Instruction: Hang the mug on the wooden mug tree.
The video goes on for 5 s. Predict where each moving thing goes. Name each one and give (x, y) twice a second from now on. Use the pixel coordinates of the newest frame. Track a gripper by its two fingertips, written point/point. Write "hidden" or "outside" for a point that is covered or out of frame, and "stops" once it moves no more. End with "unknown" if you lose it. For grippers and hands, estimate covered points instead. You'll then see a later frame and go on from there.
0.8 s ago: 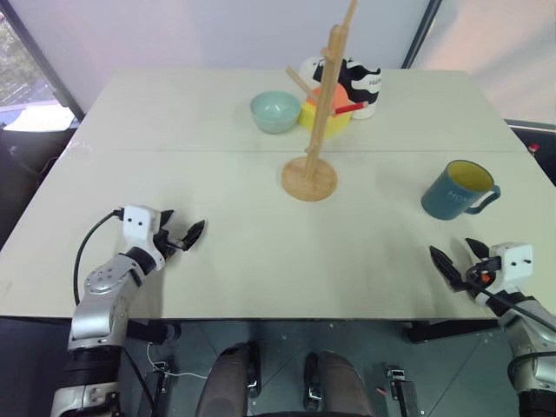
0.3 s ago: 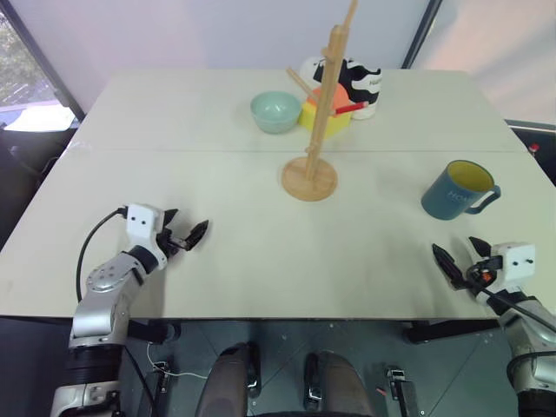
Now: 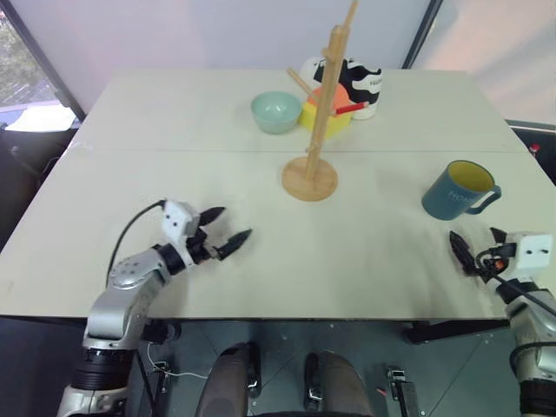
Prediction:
teal mug with yellow interior: (459, 189) (458, 189) (456, 188) (443, 190) (379, 160) (341, 136) (341, 133) (350, 136) (351, 138) (346, 139) (341, 140)
left gripper: (226, 208)/(252, 229) (263, 211)/(286, 243) (285, 214)/(305, 252) (279, 213)/(300, 250) (253, 190)/(277, 224) (239, 172)/(264, 206) (238, 169)/(264, 203) (237, 166)/(265, 201) (236, 164)/(264, 199) (234, 163)/(263, 197) (232, 162)/(261, 195)
right gripper: (450, 230)/(490, 228) (463, 216)/(491, 214) (469, 204)/(486, 202) (460, 199)/(468, 195) (400, 148)/(406, 141) (362, 113)/(365, 106) (360, 112)/(364, 105) (368, 116)/(372, 109) (373, 113)/(382, 101) (375, 104)/(392, 83) (377, 95)/(403, 65)

